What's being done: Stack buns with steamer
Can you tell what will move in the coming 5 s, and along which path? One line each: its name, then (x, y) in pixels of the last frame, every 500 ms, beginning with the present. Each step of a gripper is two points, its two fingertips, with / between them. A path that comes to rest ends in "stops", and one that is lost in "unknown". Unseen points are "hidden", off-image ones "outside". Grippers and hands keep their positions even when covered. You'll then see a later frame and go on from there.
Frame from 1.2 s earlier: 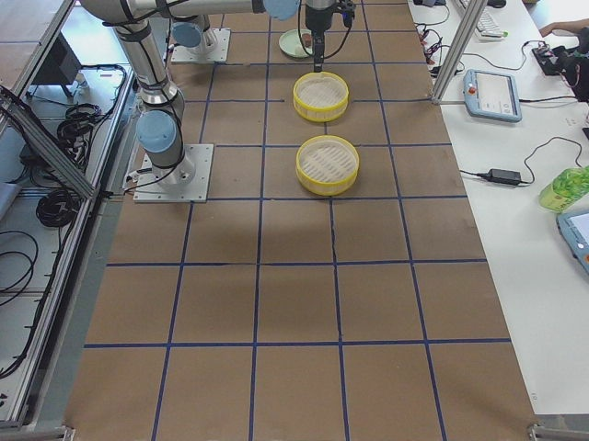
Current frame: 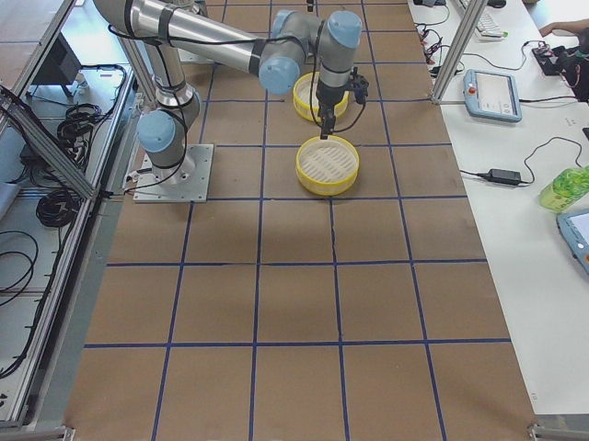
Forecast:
yellow steamer basket: (327, 165) (327, 165) (327, 165) (328, 165) (332, 161) (340, 146) (338, 121) (335, 101) (329, 87) (326, 81) (325, 82)
white bun: hidden hidden hidden (305, 47) (309, 43) (313, 60) hidden hidden hidden hidden hidden
robot's left gripper: outside/(310, 10) (310, 29)/(308, 42) (302, 41)/(300, 53) (302, 45)/(302, 49) (310, 34)/(310, 35) (312, 59)/(312, 60) (315, 65)/(316, 73) (323, 39)/(322, 51) (312, 29)/(310, 39) (306, 32)/(303, 41) (303, 38)/(302, 40)
robot's right gripper: (321, 116)/(323, 137) (332, 166)/(335, 187) (330, 179)/(332, 194) (332, 186)/(332, 188) (336, 183)/(336, 184) (344, 167)/(344, 169) (343, 142)/(343, 144) (339, 117)/(339, 119) (331, 95)/(331, 96) (327, 95)/(327, 96) (324, 98)/(325, 99)

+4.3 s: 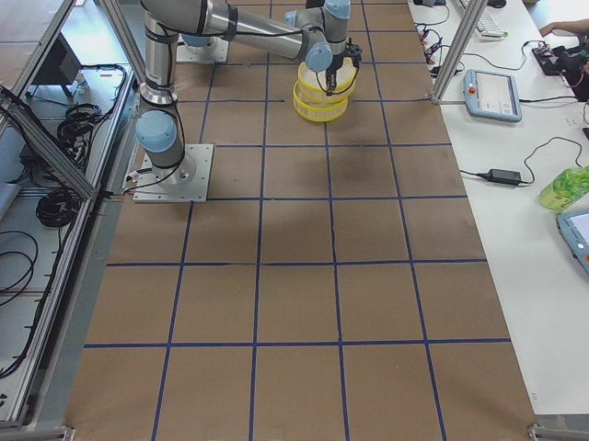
robot's left gripper: (308, 29)/(306, 39) (304, 35)/(302, 42) (306, 36)/(306, 37) (315, 25)/(315, 25) (325, 26)/(325, 26) (331, 16)/(331, 16) (333, 14)/(333, 14) (330, 28)/(330, 29) (329, 52)/(329, 52) (330, 52)/(333, 58) (334, 13)/(332, 23)
robot's right gripper: (328, 93)/(328, 95) (325, 97)/(325, 98) (325, 98)/(325, 99) (324, 99)/(325, 100) (323, 100)/(323, 101) (323, 99)/(323, 101) (331, 94)/(332, 104) (336, 75)/(333, 95) (331, 67)/(328, 87) stops

